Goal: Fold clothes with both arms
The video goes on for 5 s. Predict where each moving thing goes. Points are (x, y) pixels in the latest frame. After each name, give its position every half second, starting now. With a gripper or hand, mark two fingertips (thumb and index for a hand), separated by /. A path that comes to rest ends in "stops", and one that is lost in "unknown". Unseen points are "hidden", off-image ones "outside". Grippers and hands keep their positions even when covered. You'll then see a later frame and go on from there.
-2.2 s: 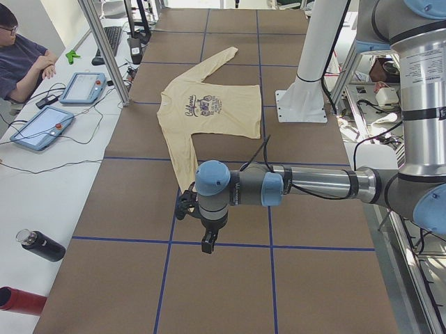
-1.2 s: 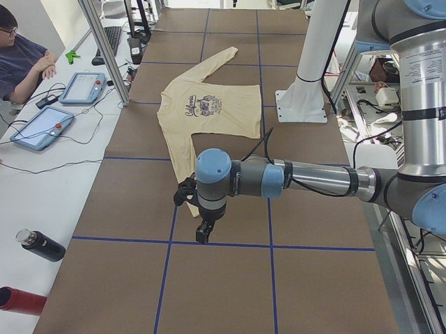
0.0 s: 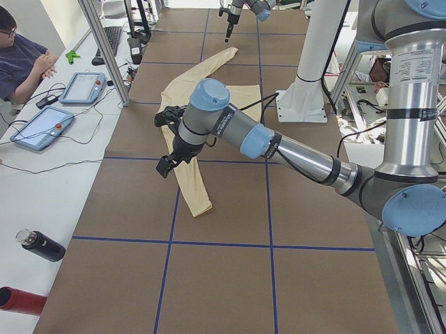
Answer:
robot's right gripper: (226, 43)/(227, 40) (228, 48)/(229, 45) (229, 49)/(230, 46) (230, 49)/(231, 47) (232, 48)/(232, 48) (231, 48)/(231, 48) (226, 44)/(226, 44) (206, 45)/(206, 45) (187, 54)/(187, 54) (172, 75)/(172, 75) (168, 92)/(168, 92)

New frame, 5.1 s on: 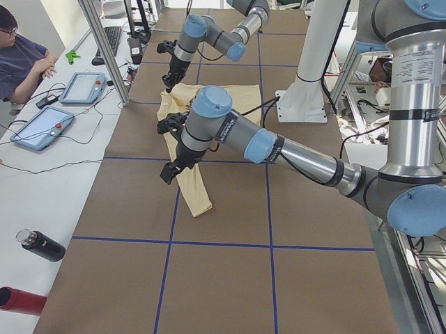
robot's left gripper: (168, 182)/(189, 168) (168, 183)/(188, 169) (165, 177)/(185, 164) (171, 170)/(191, 158) (187, 179)/(205, 167) (197, 198)/(213, 186) (199, 207)/(213, 195) (199, 208)/(211, 198) (196, 209)/(207, 201) (198, 209)/(209, 201) (200, 210)/(211, 202)
robot's right gripper: (167, 92)/(168, 92) (161, 89)/(171, 85) (165, 74)/(177, 67) (180, 59)/(188, 52) (198, 39)/(201, 31) (212, 27)/(212, 21) (216, 24)/(216, 18) stops

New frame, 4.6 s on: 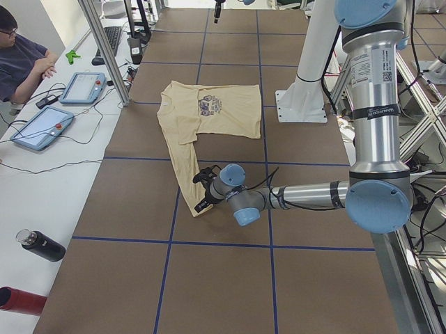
pale yellow long-sleeve shirt: (201, 120) (201, 120) (202, 120) (203, 119) (203, 118) (205, 115) (207, 112) stops
robot's left gripper: (198, 210)/(209, 201) (200, 210)/(211, 202) (203, 207)/(208, 204) (206, 195)/(206, 195) (190, 161)/(190, 161) (179, 113)/(179, 113) (190, 82)/(191, 82) (197, 74)/(198, 73) (197, 73)/(203, 64) (203, 88)/(210, 78) (216, 110)/(223, 98)
robot's right gripper: (216, 24)/(216, 18) (216, 24)/(215, 18) (215, 24)/(215, 18) (215, 24)/(215, 18) (215, 24)/(215, 18) (214, 24)/(214, 18) (214, 25)/(214, 19) (214, 25)/(214, 19) (213, 24)/(213, 19) (213, 31)/(215, 26) (226, 47)/(229, 42)

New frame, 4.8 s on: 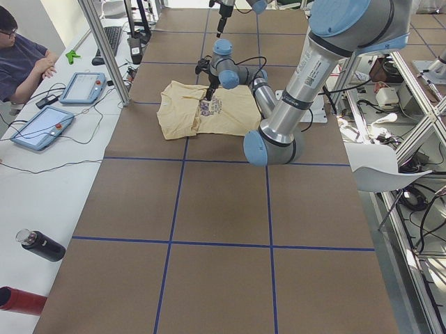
robot's left gripper: (211, 103)/(218, 92) (228, 130)/(234, 116) (248, 139)/(252, 126) (256, 139)/(257, 131) (258, 138)/(260, 132) (259, 139)/(260, 134) (259, 139)/(260, 135) (259, 137)/(259, 137) stops
robot's right gripper: (221, 41)/(223, 36) (239, 59)/(243, 53) (245, 63)/(248, 57) (245, 64)/(248, 57) (245, 64)/(248, 57) (245, 64)/(248, 57) (245, 64)/(248, 58) (245, 65)/(248, 58) (248, 74)/(251, 67) (255, 85)/(258, 79) (259, 86)/(260, 84)

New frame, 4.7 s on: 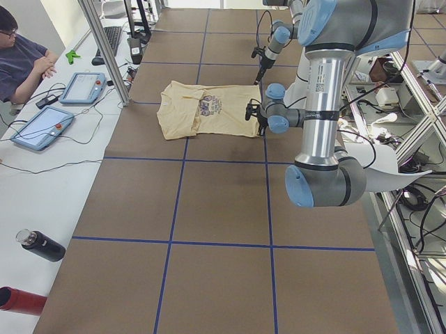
pale yellow long-sleeve shirt: (208, 110) (208, 110) (208, 110) (208, 110) (208, 110) (208, 110) (208, 108) (215, 107) (225, 105) (226, 106) (219, 109)
hand on the left: (50, 58)/(55, 65) (50, 59)/(55, 66) (50, 59)/(55, 67) (50, 59)/(55, 67) (50, 59)/(55, 67) (45, 58)/(48, 65) (27, 53)/(25, 59) outside outside outside outside
robot's left gripper: (259, 135)/(259, 135) (259, 135)/(259, 135) (258, 134)/(258, 134) (258, 134)/(258, 134) (258, 134)/(258, 134) (258, 134)/(258, 133) (259, 131)/(259, 131) (270, 106)/(270, 106) (284, 92)/(284, 91) (259, 103)/(259, 103) (224, 101)/(224, 101)
robot's right gripper: (257, 86)/(259, 82) (260, 87)/(260, 85) (258, 86)/(259, 85) (257, 86)/(258, 84) (257, 87)/(258, 85) (257, 87)/(258, 85) (256, 86)/(256, 86) (256, 65)/(256, 65) (271, 48)/(271, 48) (246, 59)/(246, 59) (217, 51)/(217, 51)

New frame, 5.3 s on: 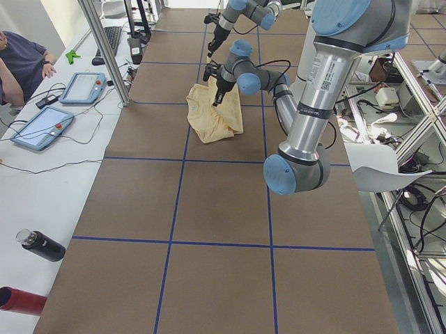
pale yellow long-sleeve shirt: (215, 109) (215, 110) (214, 112) (214, 113) (214, 113) (214, 113) (214, 113) (214, 113) (214, 113) (208, 117) (194, 126)
robot's left gripper: (212, 107)/(212, 107) (199, 125)/(199, 124) (195, 134)/(195, 134) (198, 127)/(204, 118) (224, 131)/(229, 118) (236, 133)/(238, 124) (239, 133)/(241, 127) (241, 132)/(243, 128) (242, 130)/(242, 130) (224, 136)/(224, 136) (161, 146)/(161, 146)
robot's right gripper: (206, 60)/(207, 60) (192, 76)/(192, 76) (189, 77)/(189, 77) (184, 74)/(190, 69) (186, 70)/(193, 64) stops

